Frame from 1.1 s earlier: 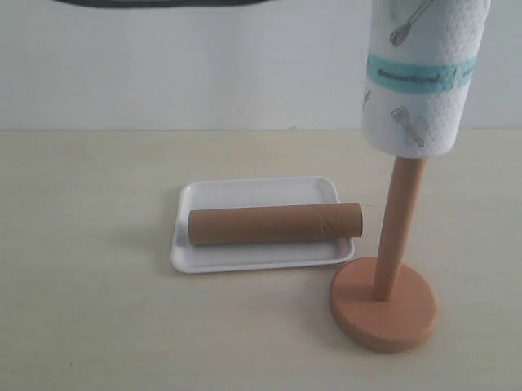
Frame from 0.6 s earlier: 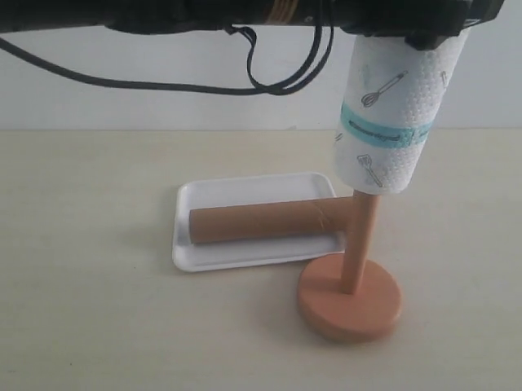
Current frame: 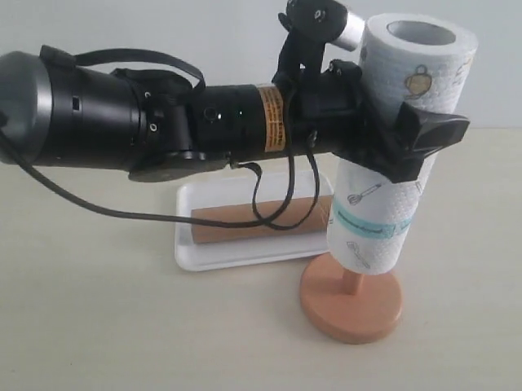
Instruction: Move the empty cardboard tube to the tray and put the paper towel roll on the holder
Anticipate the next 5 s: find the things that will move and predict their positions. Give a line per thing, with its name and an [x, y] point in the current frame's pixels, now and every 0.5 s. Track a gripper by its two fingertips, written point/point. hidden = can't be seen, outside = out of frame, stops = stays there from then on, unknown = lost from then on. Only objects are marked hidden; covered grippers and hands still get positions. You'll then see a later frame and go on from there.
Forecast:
printed white paper towel roll: [394, 144] [383, 188] [378, 207] [374, 211] stops
robot's left gripper: [407, 88]/[464, 124] [394, 136]/[445, 175] [389, 154]/[439, 193] [383, 137]/[451, 186] outside outside outside outside outside outside outside

